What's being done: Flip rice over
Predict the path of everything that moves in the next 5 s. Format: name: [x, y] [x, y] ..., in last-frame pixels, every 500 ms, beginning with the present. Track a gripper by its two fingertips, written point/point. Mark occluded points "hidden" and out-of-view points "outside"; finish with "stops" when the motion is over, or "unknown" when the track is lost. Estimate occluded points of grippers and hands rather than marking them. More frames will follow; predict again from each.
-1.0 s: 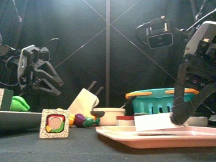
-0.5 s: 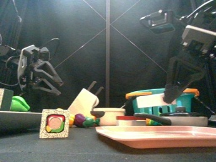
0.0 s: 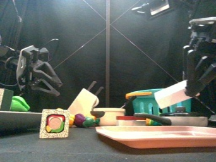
white speckled rice box: [176, 94] [162, 87] [169, 90] [181, 87] [185, 87] [195, 95] [198, 103] [194, 103] [184, 110] [183, 112] [183, 112]
right gripper: [189, 96]/[185, 88] [175, 89]/[170, 78] [183, 92]/[177, 78] [199, 88]/[187, 73] [205, 88]/[190, 72] [214, 96]/[198, 79] [215, 105]/[200, 87] [215, 105]/[195, 87] [213, 105]/[185, 81] [195, 90]/[175, 69] [177, 70]/[168, 57]

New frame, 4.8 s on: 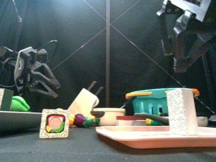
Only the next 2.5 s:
white speckled rice box: [183, 112] [183, 112] [183, 112] [183, 112] [183, 112] [178, 111]
right gripper: [179, 72]/[168, 55] [174, 66]/[169, 61] [168, 66]/[177, 65] [171, 73]/[182, 78] [184, 85]/[190, 88] [179, 88]/[184, 93]

